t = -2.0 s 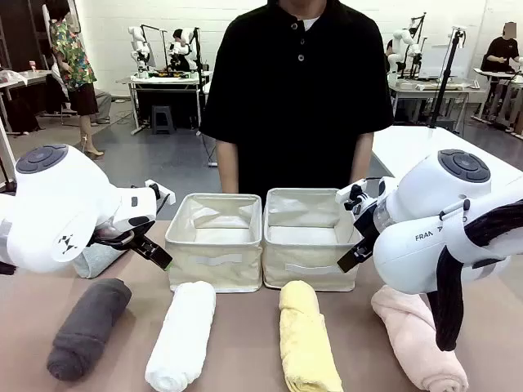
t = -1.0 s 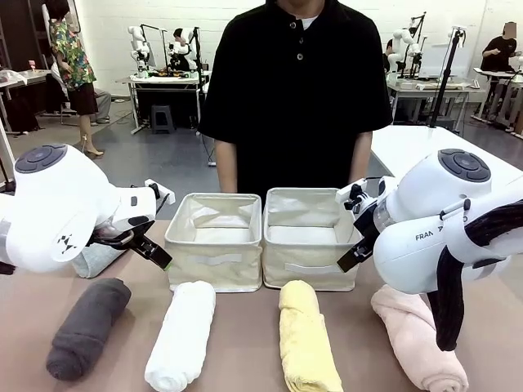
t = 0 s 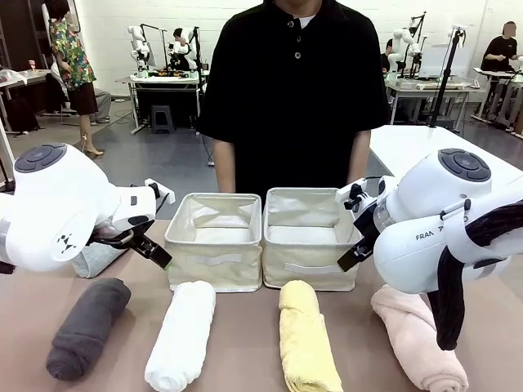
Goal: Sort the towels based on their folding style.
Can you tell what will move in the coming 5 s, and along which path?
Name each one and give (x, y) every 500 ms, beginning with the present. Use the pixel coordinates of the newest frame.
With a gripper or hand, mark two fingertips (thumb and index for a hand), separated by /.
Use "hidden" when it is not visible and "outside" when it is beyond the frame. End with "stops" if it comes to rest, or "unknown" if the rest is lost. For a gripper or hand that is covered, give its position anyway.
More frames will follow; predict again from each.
dark gray rolled towel: (88, 329) (88, 329) (88, 329) (88, 329) (88, 329) (88, 329) (88, 329) (88, 329) (88, 329) (88, 329) (157, 286)
hand on the left: outside outside outside outside outside outside outside (245, 197)/(238, 208) (186, 252)/(154, 269) (128, 308)/(71, 329) (173, 275)/(142, 295)
robot's left gripper: (167, 265)/(141, 248) (140, 165)/(108, 142) (127, 116)/(92, 89) (125, 126)/(91, 107) (42, 88)/(29, 106) outside outside outside stops
robot's right gripper: (368, 248)/(341, 266) (401, 139)/(363, 163) (424, 84)/(376, 113) (432, 94)/(386, 114) (521, 112)/(495, 95) outside outside outside outside stops

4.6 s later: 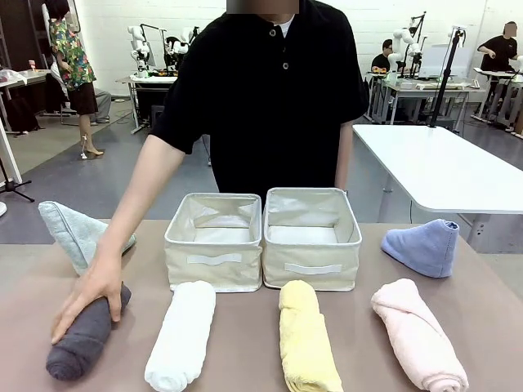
dark gray rolled towel: (88, 329) (174, 275) (260, 221) (303, 211) (306, 223) (304, 226) stops
mint triangular folded towel: (86, 239) (86, 239) (86, 239) (86, 239) (86, 239) (86, 239) (86, 239) (86, 240) (69, 226) (50, 205) (39, 186)
hand on the left: (116, 319)/(55, 341) (188, 265)/(164, 283) (259, 210)/(273, 225) (297, 200)/(325, 214) (295, 188)/(314, 197) (286, 169)/(297, 172) outside outside outside outside (239, 194)/(229, 212)
robot's left gripper: outside outside outside (47, 223)/(22, 216) (59, 224)/(34, 215) (71, 223)/(47, 213) (66, 224)/(60, 221) (66, 227)/(60, 224) (57, 221)/(53, 220) outside outside

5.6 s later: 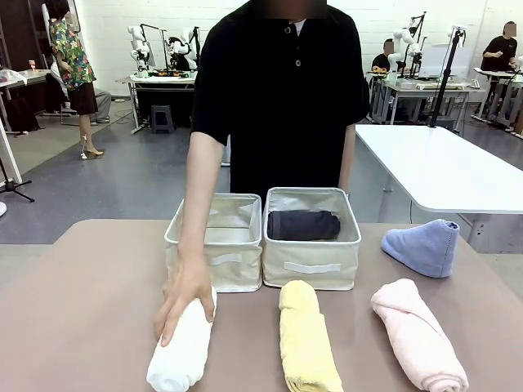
white rolled towel: (183, 338) (228, 300) (272, 263) (308, 233) stops
mint triangular folded towel: hidden hidden hidden (10, 172) (61, 196) (60, 197) (68, 189) (141, 180) (188, 182) (204, 193) (206, 213)
hand on the left: (211, 319)/(163, 345) (244, 285)/(221, 307) (277, 250)/(279, 269) (304, 219)/(324, 235) (303, 205)/(319, 215) (263, 189)/(265, 198) outside outside outside outside outside
robot's left gripper: outside outside outside outside (22, 161)/(23, 158) (22, 162)/(23, 159) (32, 157)/(33, 154) (125, 144)/(127, 140) (168, 144)/(171, 139) (189, 162)/(191, 157) (186, 186)/(189, 182)

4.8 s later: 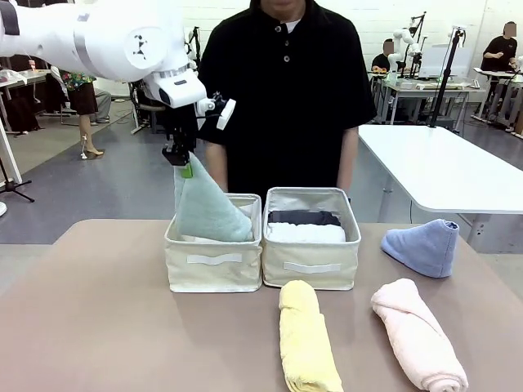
yellow rolled towel: (307, 341) (307, 341) (307, 341) (307, 342) (315, 321) (314, 283) (310, 245) (309, 244) (309, 253) stops
mint triangular folded towel: (207, 205) (205, 226) (204, 234) (203, 237) (202, 238) (201, 236) (200, 234) stops
hand on the right: outside (343, 202)/(347, 218) (312, 228)/(326, 252) (289, 288)/(312, 320) (297, 291)/(330, 330) (299, 262)/(329, 293) (296, 238)/(318, 258) (298, 237)/(310, 250) (300, 243)/(312, 251) (303, 202)/(308, 209) outside
robot's left gripper: (188, 175)/(190, 171) (185, 202)/(187, 198) (190, 219)/(192, 215) (190, 226)/(193, 221) (187, 230)/(195, 217) (184, 231)/(197, 210) (186, 227)/(198, 204) (82, 166)/(111, 141) outside/(20, 159) outside/(19, 156) outside/(12, 139)

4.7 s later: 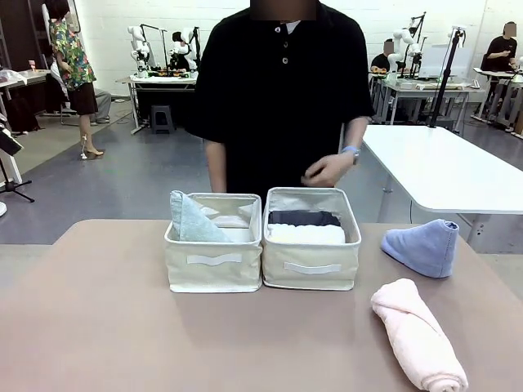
pink rolled towel: (418, 337) (418, 337) (418, 337) (418, 337) (418, 337) (418, 337) (419, 333) (419, 312) (420, 291) (325, 204) (311, 227)
hand on the right: (306, 175)/(303, 182) outside outside outside outside outside (371, 230)/(392, 249) (381, 251)/(418, 266) (391, 272)/(445, 283) (325, 194)/(329, 219) (286, 230)/(307, 246)
robot's left gripper: outside/(19, 155) outside outside outside stops
robot's right gripper: outside outside outside outside outside outside/(496, 212) outside/(521, 249) outside outside outside outside

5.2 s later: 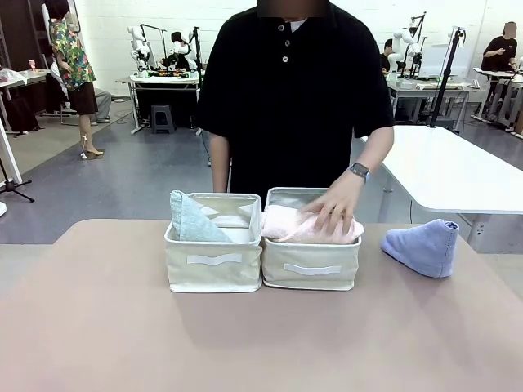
blue triangular folded towel: (424, 247) (424, 247) (424, 247) (424, 247) (424, 247) (424, 247) (424, 247) (427, 247) (427, 247) (443, 209) (459, 171)
hand on the right: (300, 210)/(315, 230) (324, 183)/(324, 194) outside outside outside outside (346, 229)/(351, 243) stops
robot's right gripper: outside (489, 200)/(491, 222) (489, 203)/(482, 222) (475, 210)/(465, 227) (445, 210)/(430, 226) (454, 226)/(438, 241) (447, 234)/(439, 243) (447, 237)/(442, 243) (447, 233)/(444, 236) (501, 149)/(499, 152) (488, 146)/(486, 148)

